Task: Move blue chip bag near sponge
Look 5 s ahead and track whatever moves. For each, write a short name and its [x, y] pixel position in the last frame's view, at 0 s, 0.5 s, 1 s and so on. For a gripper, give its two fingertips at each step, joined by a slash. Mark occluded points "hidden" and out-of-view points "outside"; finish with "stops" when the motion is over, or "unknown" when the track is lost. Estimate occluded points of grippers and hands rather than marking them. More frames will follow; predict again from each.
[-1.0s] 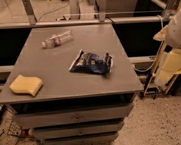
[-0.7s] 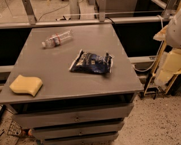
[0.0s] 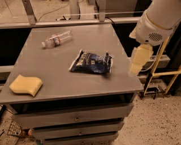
blue chip bag: [92, 63] [92, 63] [92, 63] [91, 63] [90, 64] [91, 57] [91, 50] [89, 46] [81, 47] [59, 54] [48, 62]
robot gripper: [132, 75]/[130, 37] [116, 73]/[118, 38] [105, 74]/[109, 41] [99, 75]/[103, 49] [95, 71]/[97, 60] [97, 60]/[98, 52] [98, 50]/[99, 44] [97, 43]/[97, 39] [89, 44]/[89, 40] [66, 49]/[66, 44] [55, 56]/[55, 51]

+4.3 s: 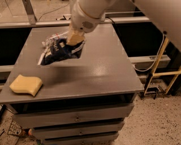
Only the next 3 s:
blue chip bag: [62, 52] [52, 59] [42, 66] [35, 71] stops
yellow sponge: [26, 85] [25, 86] [23, 87] [22, 88] stops
robot gripper: [69, 47]/[70, 42] [59, 53]/[59, 49] [48, 60]/[47, 55] [41, 65]/[40, 59] [40, 65]/[39, 59] [42, 68]/[37, 55] [48, 75]/[32, 43]

